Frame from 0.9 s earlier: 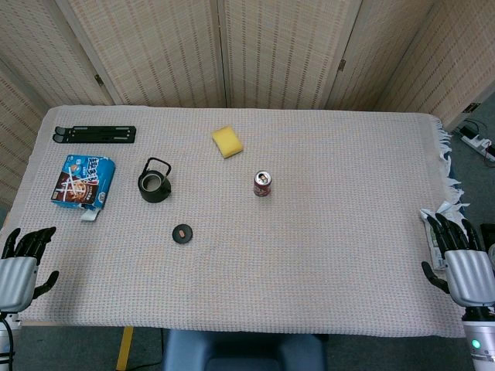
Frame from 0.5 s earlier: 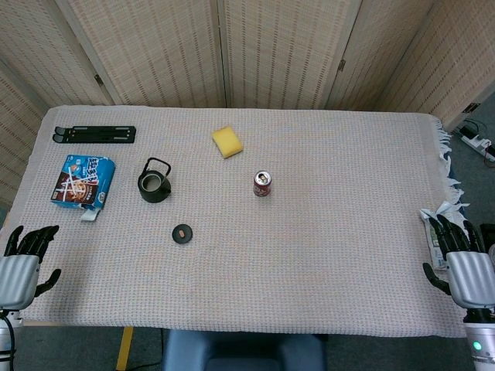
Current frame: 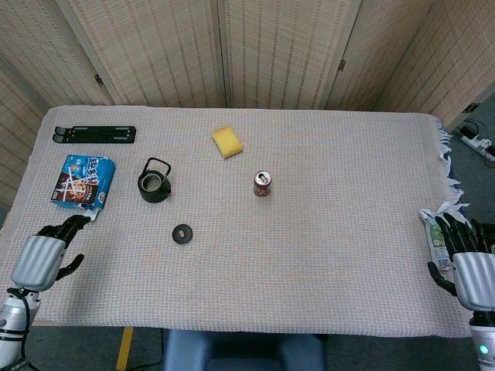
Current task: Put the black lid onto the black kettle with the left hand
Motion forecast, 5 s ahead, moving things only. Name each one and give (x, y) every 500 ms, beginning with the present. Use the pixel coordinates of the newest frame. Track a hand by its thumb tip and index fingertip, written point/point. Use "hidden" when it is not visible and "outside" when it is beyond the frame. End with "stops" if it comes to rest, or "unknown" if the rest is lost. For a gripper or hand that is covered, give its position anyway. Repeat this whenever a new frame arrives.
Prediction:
black round lid: (183, 233) (183, 233) (183, 233) (183, 233) (183, 233) (183, 233) (181, 233) (168, 210) (158, 190) (152, 180) (152, 181)
left robot hand: (82, 256)/(90, 219) (129, 246)/(149, 215) (157, 243)/(182, 215) (166, 245)/(187, 222) (175, 245)/(193, 225) (178, 242)/(194, 226) (176, 241)/(191, 225) (164, 220)/(178, 201) (154, 201)/(168, 180) (148, 189)/(161, 168) (147, 190)/(160, 168)
right robot hand: (430, 264)/(436, 217) (432, 265)/(439, 219) (433, 264)/(439, 219) (434, 265)/(440, 219) (437, 266)/(444, 220) (439, 267)/(446, 221) (439, 267)/(446, 220) (438, 267)/(445, 221) (440, 269)/(448, 223) stops

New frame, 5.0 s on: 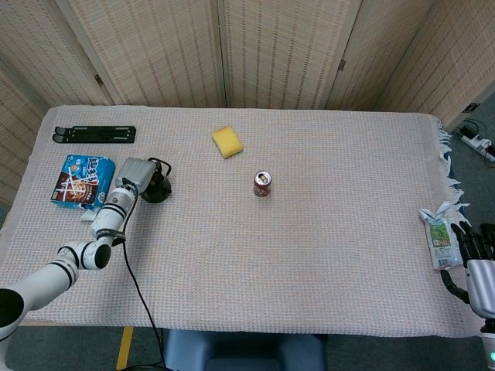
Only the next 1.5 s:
left robot hand: (147, 190)/(160, 168) (144, 193)/(160, 162) (129, 200)/(141, 164) (87, 216)/(90, 179)
right robot hand: (443, 271)/(452, 225) (442, 270)/(451, 224) (442, 269)/(451, 222) (435, 267)/(443, 220)

